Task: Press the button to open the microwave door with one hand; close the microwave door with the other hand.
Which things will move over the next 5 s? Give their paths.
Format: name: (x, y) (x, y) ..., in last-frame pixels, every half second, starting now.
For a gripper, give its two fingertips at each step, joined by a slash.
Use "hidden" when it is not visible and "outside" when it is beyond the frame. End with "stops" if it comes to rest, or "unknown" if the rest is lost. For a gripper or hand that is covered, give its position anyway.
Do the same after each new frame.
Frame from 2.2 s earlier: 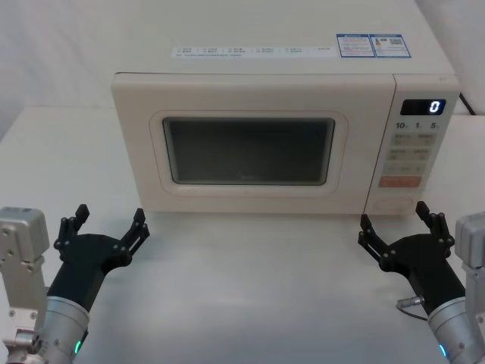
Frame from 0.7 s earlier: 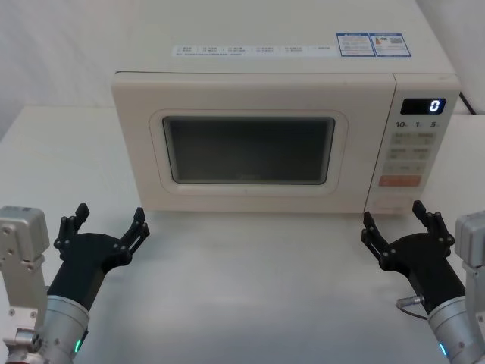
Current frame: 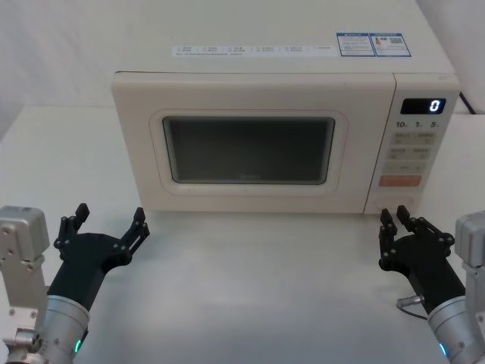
right gripper: (385, 211)/(401, 207) (392, 211)/(398, 210) (395, 210)/(401, 209) (398, 217)/(404, 217) (391, 217)/(397, 216) (386, 214)/(392, 214) (388, 212)/(394, 211) (388, 208)/(394, 208) (391, 204)/(397, 203) (392, 200)/(398, 199) (391, 198)/(397, 198)

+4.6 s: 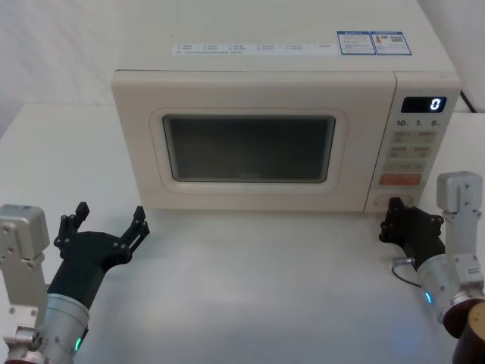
white microwave door: (254, 143) (254, 148) (253, 152) (253, 156) (213, 209) (145, 220) stops
right gripper: (392, 199)/(398, 199) (391, 198)/(397, 198) (390, 197)/(396, 197) (390, 196)/(396, 196) (392, 198)/(398, 198) (402, 212)/(408, 212) (427, 211)/(433, 210) (450, 210)/(456, 209) (450, 211)/(459, 209) (431, 214)/(453, 209) (420, 218)/(464, 206)

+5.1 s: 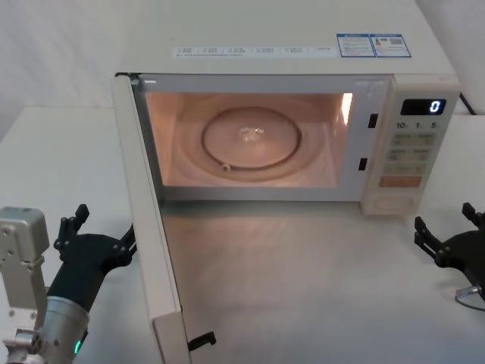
left gripper: (84, 206)/(139, 210) (84, 206)/(139, 210) (84, 206)/(139, 210) (84, 206)/(139, 209) (86, 204)/(138, 207) (95, 203)/(128, 206) (101, 206)/(121, 208) (106, 209)/(114, 210) (102, 208)/(108, 209) (86, 203)/(93, 206) (78, 180)/(87, 185)

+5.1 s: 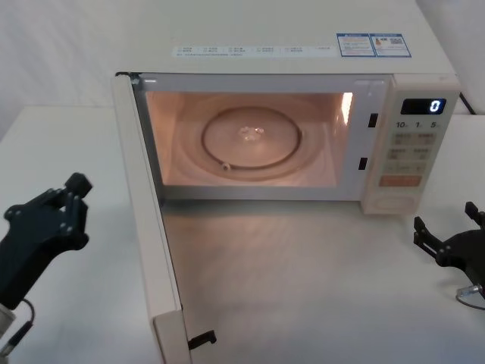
white microwave door: (149, 219) (189, 216) (224, 200) (227, 198) (236, 193) (244, 181) (249, 170) (252, 160) (253, 152) (254, 149) (255, 146)
left gripper: (77, 174)/(86, 180) (144, 178)/(152, 185) (158, 173)/(165, 177) (192, 167)/(199, 171) (217, 158)/(224, 162) (226, 140)/(233, 143) (238, 123)/(246, 127) (243, 118)/(251, 121) (244, 111)/(251, 114) (240, 108)/(248, 111) (242, 103)/(249, 105)

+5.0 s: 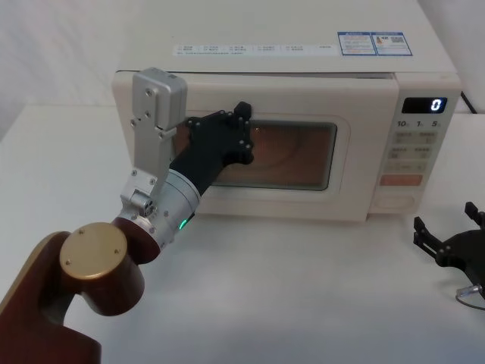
left gripper: (242, 103)/(249, 105) (243, 102)/(250, 104) (245, 101)/(252, 103) (242, 101)/(248, 103) (222, 106)/(230, 108) (188, 127)/(204, 131) (130, 157)/(168, 166) (89, 196)/(145, 203) (89, 209)/(144, 215) stops

